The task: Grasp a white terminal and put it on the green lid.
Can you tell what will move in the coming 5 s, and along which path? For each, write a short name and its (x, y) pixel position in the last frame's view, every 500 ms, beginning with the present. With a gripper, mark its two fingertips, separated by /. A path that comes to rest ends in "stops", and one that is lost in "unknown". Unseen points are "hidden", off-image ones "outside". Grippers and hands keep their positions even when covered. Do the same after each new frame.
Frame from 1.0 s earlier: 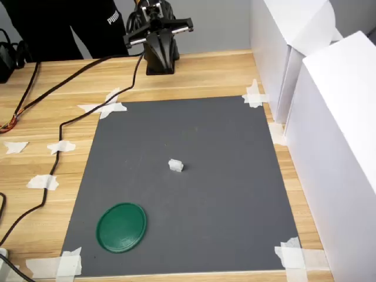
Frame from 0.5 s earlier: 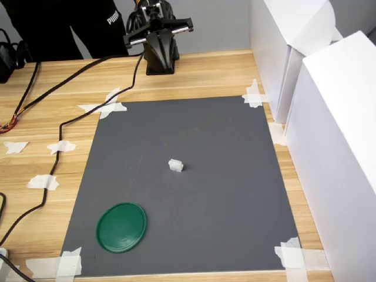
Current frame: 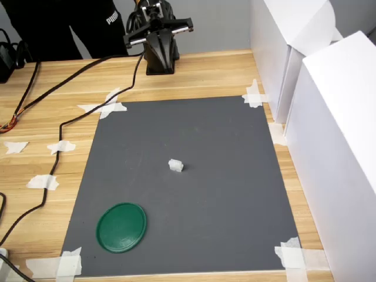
white terminal: (176, 165) (176, 165) (176, 165) (176, 165) (176, 165) (176, 165) (176, 165) (176, 165) (176, 165) (173, 164) (149, 167)
gripper: (170, 71)/(170, 71) (181, 57)/(181, 57) (176, 53)/(176, 53) (159, 71)/(152, 74) (162, 89)/(132, 111) (175, 120)/(158, 145) (179, 144)/(165, 169) (182, 152)/(169, 177) (181, 156)/(171, 175) (177, 164)/(175, 168) (150, 159)/(146, 163)

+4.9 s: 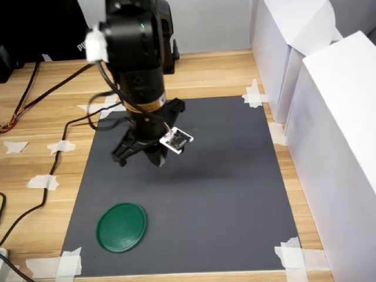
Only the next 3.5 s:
white terminal: (159, 159) (110, 197) hidden hidden (118, 220) stops
gripper: (161, 157)/(158, 160) (113, 189)/(107, 193) (117, 213)/(112, 216) (128, 211)/(110, 225) (136, 199)/(95, 222) (114, 125)/(113, 125) (84, 79)/(84, 79) (116, 63)/(116, 63)

